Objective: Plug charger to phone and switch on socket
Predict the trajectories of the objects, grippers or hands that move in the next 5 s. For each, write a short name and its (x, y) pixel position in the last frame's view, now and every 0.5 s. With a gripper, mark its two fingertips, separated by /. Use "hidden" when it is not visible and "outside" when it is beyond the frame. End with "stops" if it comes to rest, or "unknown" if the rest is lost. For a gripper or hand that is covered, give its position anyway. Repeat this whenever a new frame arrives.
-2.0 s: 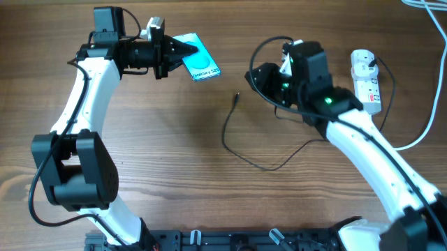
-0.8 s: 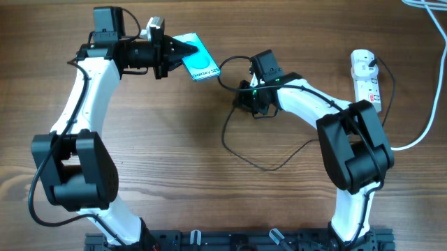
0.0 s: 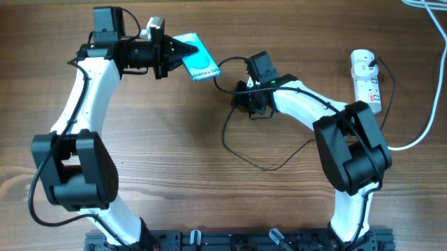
black charger cable plug: (236, 98) (235, 99) (233, 99) (231, 96) (228, 92) (226, 91) (215, 96) (211, 97) stops
robot's right gripper: (233, 102)/(237, 104) (233, 102)/(234, 102) (232, 100)/(234, 101) (231, 101)/(232, 102) (224, 94)/(224, 94) (226, 95)/(226, 95) (214, 106)/(214, 106) stops

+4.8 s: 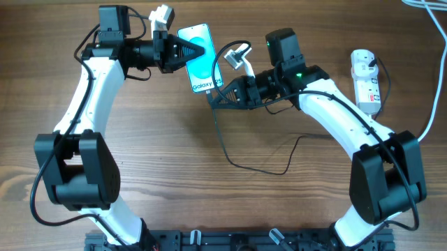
turquoise Galaxy phone: (200, 58) (200, 57) (200, 56) (200, 55) (205, 62) (201, 85) (201, 97) (202, 103) (205, 105) stops
black charger cable plug: (210, 97) (210, 96) (210, 94) (210, 93) (214, 98) (208, 116) (206, 126) (206, 130) (207, 132) stops
robot's left gripper: (204, 52)/(204, 52) (204, 53)/(204, 52) (204, 52)/(204, 51) (203, 49)/(203, 49) (210, 56)/(210, 55) (201, 80)/(201, 80) (199, 96)/(200, 96) (200, 99)/(203, 98) (196, 102)/(201, 99) (194, 103)/(198, 101) (153, 51)/(168, 47)
robot's right gripper: (212, 104)/(212, 104) (213, 103)/(213, 103) (213, 100)/(213, 100) (212, 96)/(212, 96) (215, 91)/(215, 91) (224, 85)/(234, 88) (226, 89)/(241, 92) (227, 89)/(242, 93) (227, 89)/(242, 93) (227, 89)/(242, 92) (248, 81)/(275, 79)

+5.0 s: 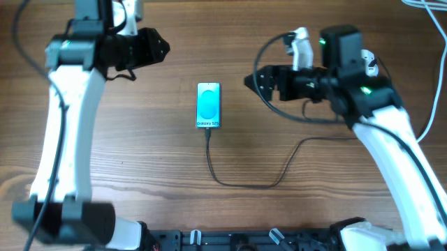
robot's left gripper: (153, 51)/(168, 47) (138, 54)/(173, 45) stops
robot's right gripper: (248, 81)/(275, 79) (395, 66)/(428, 83) (440, 81)/(440, 81) (395, 76)/(395, 77) (386, 80)/(386, 80) (379, 80)/(379, 80) (376, 78)/(376, 78) stops

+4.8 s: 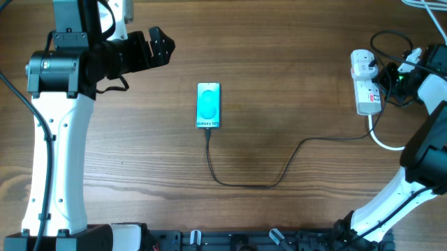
robot's left gripper: (138, 54)/(173, 45) (138, 54)/(173, 45) (138, 54)/(173, 45) (138, 54)/(173, 45) (138, 54)/(173, 45) (138, 54)/(173, 45) (138, 54)/(173, 45) (134, 53)/(170, 45) (119, 94)/(161, 102) (131, 126)/(168, 134) (133, 130)/(170, 137)
robot's right gripper: (373, 82)/(373, 82) (411, 80)/(411, 81) (441, 33)/(442, 33) (389, 96)/(432, 103) (348, 94)/(395, 89) (324, 125)/(365, 118) (315, 131)/(351, 126) stops

